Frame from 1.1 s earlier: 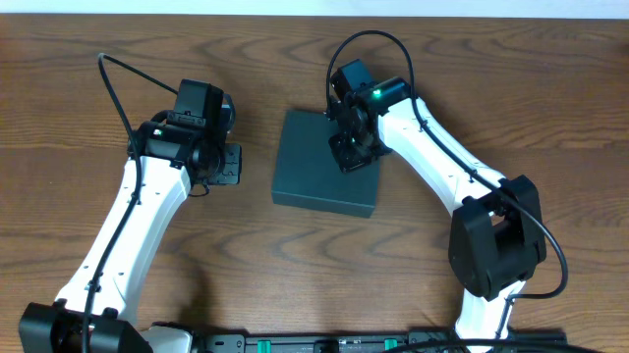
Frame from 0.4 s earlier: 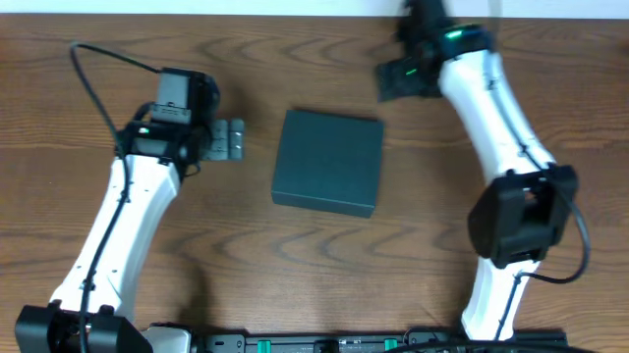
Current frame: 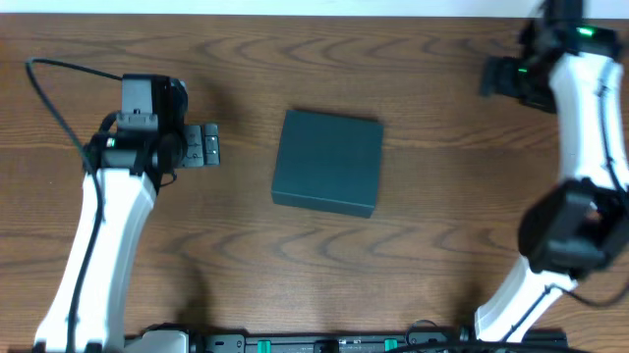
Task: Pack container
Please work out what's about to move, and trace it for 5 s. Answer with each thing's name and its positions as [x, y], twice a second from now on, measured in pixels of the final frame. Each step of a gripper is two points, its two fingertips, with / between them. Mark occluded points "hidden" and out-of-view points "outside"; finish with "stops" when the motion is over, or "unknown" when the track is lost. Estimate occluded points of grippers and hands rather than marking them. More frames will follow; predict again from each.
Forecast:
robot's left gripper: [162, 136]/[214, 137] [167, 172]/[223, 180] [164, 178]/[220, 187] [164, 181]/[221, 188] [165, 181]/[221, 189] [165, 182]/[221, 190] [165, 182]/[221, 190] [165, 182]/[221, 190] [165, 182]/[221, 190] [155, 196]/[214, 205] [160, 196]/[214, 200]
robot's right gripper: [487, 88]/[535, 101] [471, 146]/[522, 156] [432, 204]/[482, 204] [432, 209]/[482, 210] [436, 217]/[489, 212] [431, 198]/[486, 190] [435, 200]/[490, 193] stops

